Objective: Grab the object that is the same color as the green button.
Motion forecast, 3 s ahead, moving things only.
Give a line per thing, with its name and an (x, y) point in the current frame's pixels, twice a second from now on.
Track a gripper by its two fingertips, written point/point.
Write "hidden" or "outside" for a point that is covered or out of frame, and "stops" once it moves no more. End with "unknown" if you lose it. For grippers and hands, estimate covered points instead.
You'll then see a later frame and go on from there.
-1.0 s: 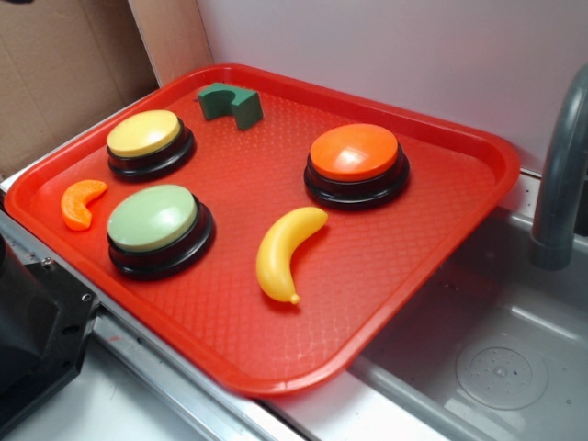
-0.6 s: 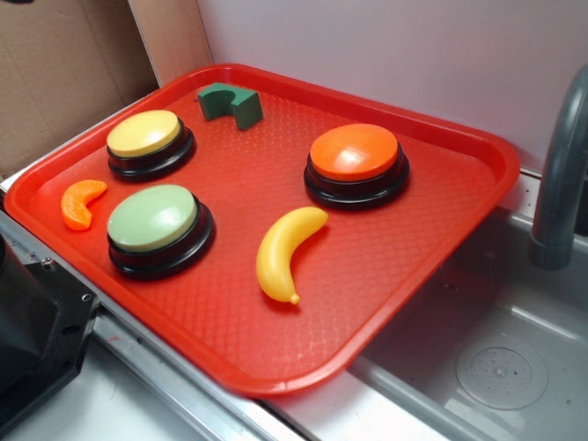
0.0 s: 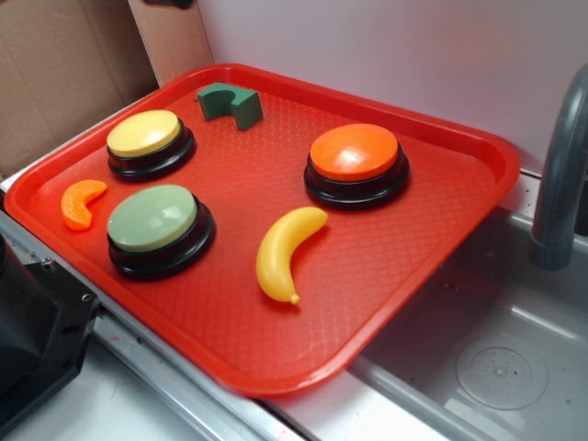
green arch block: (231, 105) (231, 105) (231, 105) (231, 105) (231, 105) (224, 97) (218, 90)
robot's right gripper: outside/(167, 8) (164, 25)/(235, 13) (162, 40)/(223, 19) (180, 78)/(234, 59) (197, 107)/(251, 86) (206, 127)/(258, 109) (218, 114)/(248, 107)

